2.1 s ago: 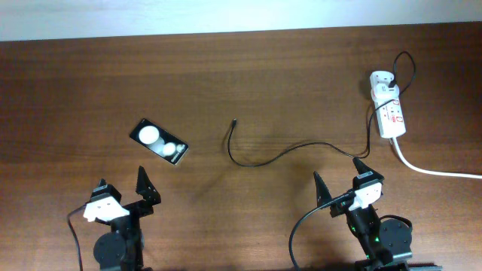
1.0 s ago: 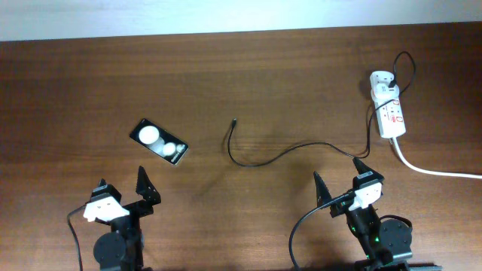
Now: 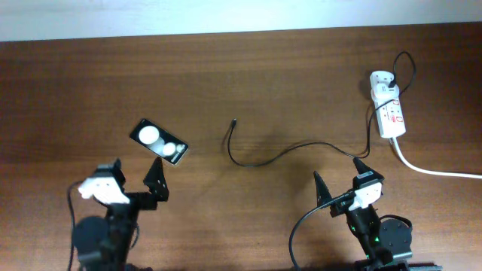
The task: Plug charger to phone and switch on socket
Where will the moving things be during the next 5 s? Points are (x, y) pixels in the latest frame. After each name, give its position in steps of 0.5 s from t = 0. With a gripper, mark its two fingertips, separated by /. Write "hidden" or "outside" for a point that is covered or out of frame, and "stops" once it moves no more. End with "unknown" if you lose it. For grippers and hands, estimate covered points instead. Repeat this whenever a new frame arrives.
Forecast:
robot's left gripper: (120, 161)/(158, 158) (104, 120)/(144, 111) (113, 138)/(150, 127) (127, 157)/(157, 137) (132, 151)/(160, 126) (146, 145)/(174, 124) (148, 152)/(174, 132) (148, 152)/(173, 131) (151, 157)/(172, 133) (149, 158)/(169, 133) (148, 156)/(166, 133)

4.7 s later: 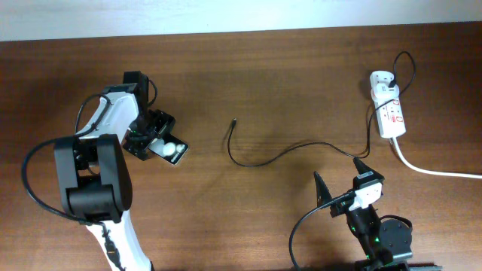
black smartphone: (159, 142) (157, 144) (157, 144) (166, 143) (205, 141) (217, 150) (224, 155) (229, 153) (229, 146) (234, 139) (261, 131)
robot's left gripper: (149, 158)/(169, 133) (149, 154)/(165, 133) (149, 153)/(164, 134) (151, 152)/(166, 133) (202, 143)/(220, 126) (196, 156)/(217, 142) (217, 166)/(236, 145) (223, 163)/(240, 141) (222, 148)/(238, 127) (221, 148)/(236, 127) (211, 151)/(232, 122)
robot's right gripper: (316, 172)/(353, 159) (316, 172)/(353, 159) (316, 172)/(353, 159) (316, 172)/(353, 159) (316, 172)/(353, 159) (316, 172)/(353, 159) (316, 172)/(353, 159) (315, 170)/(341, 169) (277, 172)/(300, 169) (225, 143)/(247, 141) (245, 142)/(245, 142)

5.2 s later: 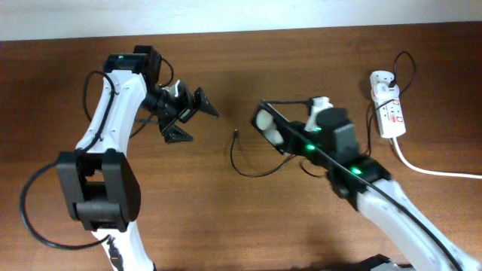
black smartphone: (272, 128) (269, 130) (261, 126) (244, 111) (214, 120) (207, 117) (206, 119) (226, 121) (242, 126) (242, 129) (235, 125)
robot's left gripper: (195, 138)/(219, 114) (210, 150)/(238, 144) (217, 126)/(243, 123) (219, 131)/(224, 123) (219, 122)/(218, 111) (214, 114)/(214, 112) (208, 121)/(208, 121) (247, 112)/(247, 111) (245, 127)/(245, 126) stops
robot's right gripper: (281, 128)/(282, 128) (297, 121)/(297, 122) (278, 117)/(278, 117) (254, 111)/(255, 111) (226, 120)/(226, 120) (220, 116)/(220, 116) (244, 126)/(262, 134) (288, 157)/(321, 162) (293, 164)/(327, 170) stops

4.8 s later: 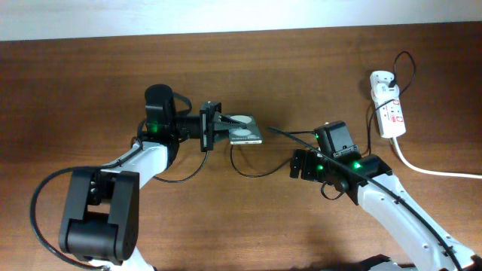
black smartphone: (242, 129) (225, 119) (207, 110) (187, 106) (166, 104) (144, 103) (186, 107) (240, 112) (242, 108) stops
black charger cable: (325, 147) (325, 147) (325, 147) (326, 147) (328, 147) (331, 147) (338, 155) (344, 163) (340, 160) stops
robot's left gripper: (245, 128)/(245, 127) (245, 128)/(245, 127) (221, 110)/(221, 110) (189, 103)/(188, 102) (150, 100)/(150, 100) (144, 102)/(143, 102) (158, 105)/(158, 105) (245, 111)/(245, 110) (246, 107)/(246, 107) stops
robot's right gripper: (293, 164)/(327, 170) (293, 164)/(327, 170) (293, 164)/(326, 170) (272, 153)/(302, 157) (224, 139)/(251, 134) (233, 146)/(240, 144) (252, 147)/(252, 147) (270, 182)/(270, 182) (262, 166)/(262, 166) (263, 161)/(263, 161) (267, 159)/(267, 159)

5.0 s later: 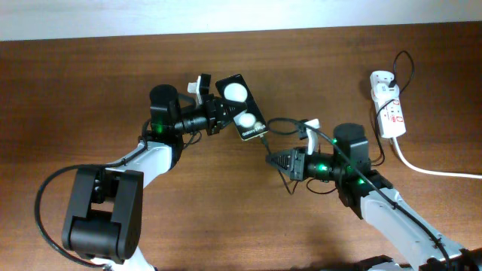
black smartphone: (242, 107) (242, 107) (242, 107) (243, 106) (243, 104) (245, 106) (248, 127) (228, 146) stops
robot's left gripper: (245, 107)/(246, 107) (245, 107)/(246, 107) (246, 107)/(246, 107) (247, 107)/(247, 107) (248, 104)/(248, 104) (255, 111)/(256, 111) (250, 131)/(250, 130) (220, 149)/(239, 137) (203, 152)/(226, 137) (199, 150)/(224, 138) (198, 149)/(224, 137)
robot's right gripper: (267, 159)/(267, 159) (264, 161)/(264, 161) (263, 161)/(263, 161) (264, 159)/(264, 159) (264, 154)/(265, 154) (263, 148)/(266, 147) (294, 174)/(319, 168) (293, 175)/(318, 171) (372, 111)/(398, 123) (407, 103)/(407, 103) (397, 98)/(397, 99)

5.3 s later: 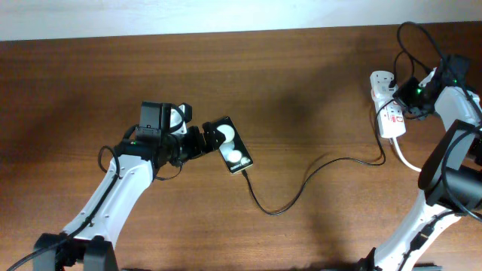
robot's left gripper: (198, 149)/(224, 137) (198, 149)/(224, 137) (198, 149)/(224, 137) (198, 151)/(224, 139) (169, 156)/(204, 155) (153, 162)/(192, 167) (144, 176)/(185, 186) (120, 168)/(157, 167) (126, 175)/(157, 168) stops
robot's right gripper: (395, 100)/(395, 100) (396, 104)/(396, 104) (399, 88)/(399, 88) (412, 111)/(412, 111) (362, 128)/(362, 128) (328, 190)/(369, 182) (328, 189)/(369, 182) (328, 190)/(369, 182) (328, 190)/(369, 182) (328, 190)/(369, 182) (303, 173)/(335, 161)

